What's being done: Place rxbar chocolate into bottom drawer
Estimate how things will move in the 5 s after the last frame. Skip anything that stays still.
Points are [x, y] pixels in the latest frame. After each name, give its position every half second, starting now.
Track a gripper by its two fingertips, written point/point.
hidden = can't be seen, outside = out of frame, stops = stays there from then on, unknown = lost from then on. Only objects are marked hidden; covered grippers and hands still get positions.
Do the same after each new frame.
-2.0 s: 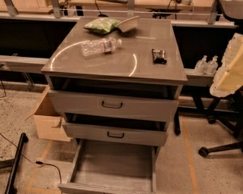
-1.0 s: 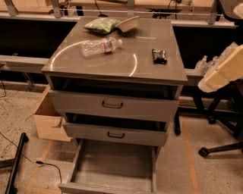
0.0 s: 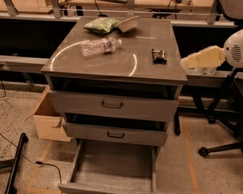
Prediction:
robot gripper with yellow fingers: [183, 63]/[234, 44] [181, 54]/[233, 42] [167, 59]/[214, 47] [160, 57]/[204, 47] [152, 56]/[194, 47] [148, 55]/[187, 47] [150, 52]/[188, 46] [156, 51]/[182, 47] [151, 52]/[187, 46] [144, 57]/[183, 50] [139, 58]/[180, 50]

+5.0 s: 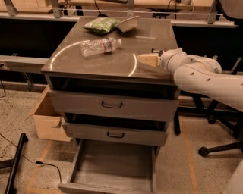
black rxbar chocolate bar: [159, 56] [159, 56] [159, 56] [159, 57] [158, 58] [160, 66] [162, 76] [182, 77] [182, 86] [178, 98] [165, 119]
robot gripper with yellow fingers: [139, 58]/[180, 50] [140, 58]/[174, 51] [145, 57]/[167, 53] [149, 57]/[164, 54] [153, 56]/[161, 54] [156, 64]/[164, 62] [158, 75]/[167, 72] [180, 76]/[188, 72] [182, 86]/[187, 80] [178, 100]/[182, 92] [163, 122]/[169, 113]

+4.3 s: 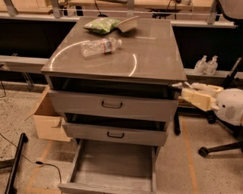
black rxbar chocolate bar: [183, 92] [169, 112] [156, 132] [147, 146] [145, 144] [145, 146] [148, 164] [147, 164] [142, 162] [133, 158] [125, 159]
robot gripper with yellow fingers: [183, 92]/[187, 85] [168, 114]/[173, 106] [154, 137]/[160, 127] [144, 151]/[151, 141] [141, 149]/[149, 140] [141, 148]/[148, 142] [145, 164]/[150, 161] [144, 164]/[150, 161] [139, 162]/[144, 159] [131, 158]/[135, 156] [124, 158]/[127, 156]

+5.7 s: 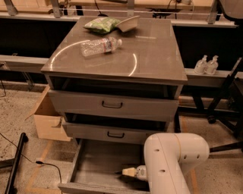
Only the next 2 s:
black rxbar chocolate bar: [123, 173] [122, 175] [121, 179] stops
robot gripper with yellow fingers: [123, 172]/[126, 170] [121, 172]/[128, 171] [120, 170]/[136, 173] [124, 167]/[141, 172] [132, 166]/[148, 171]

